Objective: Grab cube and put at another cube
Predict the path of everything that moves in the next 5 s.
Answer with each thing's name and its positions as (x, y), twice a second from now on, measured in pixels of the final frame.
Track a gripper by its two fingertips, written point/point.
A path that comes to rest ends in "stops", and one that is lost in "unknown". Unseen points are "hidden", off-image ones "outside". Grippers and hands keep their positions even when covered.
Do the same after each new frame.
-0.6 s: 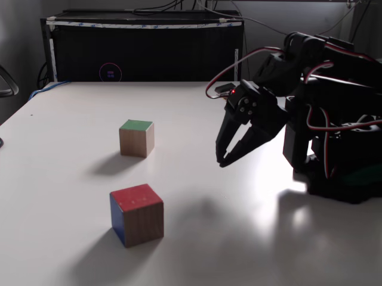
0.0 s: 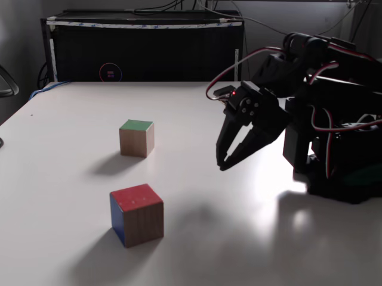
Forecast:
wooden cube with green top: (137, 138) (137, 138) (137, 138) (137, 138) (137, 138) (137, 138) (138, 138) (139, 139) (141, 137) (151, 127) (166, 111)
black robot gripper: (219, 165)/(221, 170) (185, 129)/(201, 140) (151, 94)/(180, 110) (126, 91)/(162, 106) (122, 110)/(158, 119) (123, 124)/(158, 132) (122, 132)/(157, 139) (121, 139)/(156, 143) (124, 140)/(157, 143) (132, 129)/(168, 134) (143, 113)/(186, 121)

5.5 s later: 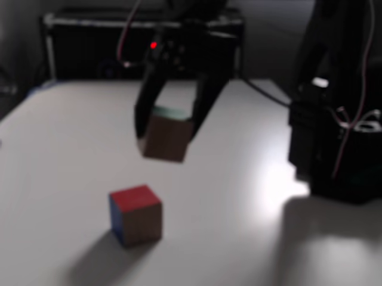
wooden cube with green top: (165, 134) (148, 155) (137, 166) (133, 172) (132, 175) (133, 175) stops
black robot gripper: (140, 138)/(189, 141) (120, 161)/(171, 162) (109, 172)/(161, 171) (106, 177)/(158, 176) (104, 178)/(156, 176) (104, 169)/(161, 168) (105, 160)/(166, 160) (142, 93)/(190, 101) (201, 10)/(214, 37) (208, 92)/(209, 113) (218, 166)/(220, 170)

